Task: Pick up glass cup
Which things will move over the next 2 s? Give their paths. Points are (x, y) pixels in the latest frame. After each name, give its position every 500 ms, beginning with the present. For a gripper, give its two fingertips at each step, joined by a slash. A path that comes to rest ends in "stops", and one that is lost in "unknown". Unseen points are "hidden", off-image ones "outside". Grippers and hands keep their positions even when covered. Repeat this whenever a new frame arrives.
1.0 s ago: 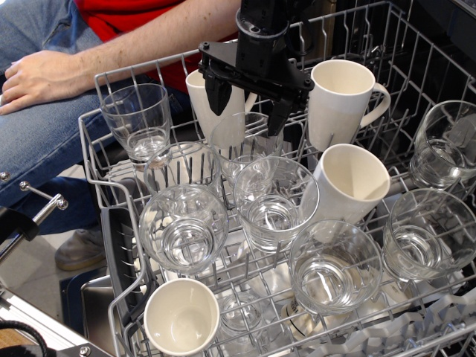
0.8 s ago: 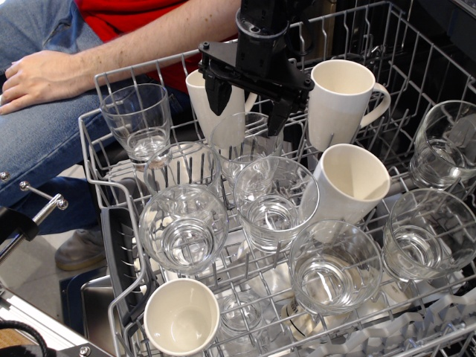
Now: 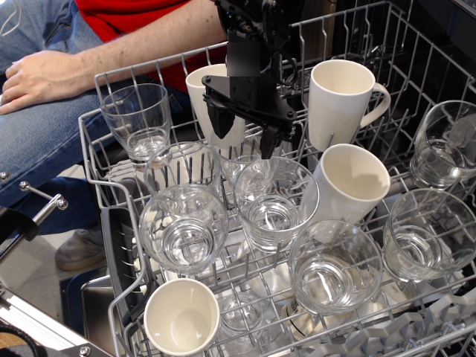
black robot gripper: (221, 138)/(266, 158) (228, 163)/(270, 181) (231, 187)/(272, 203) (232, 195)/(253, 202) (237, 197)/(247, 199)

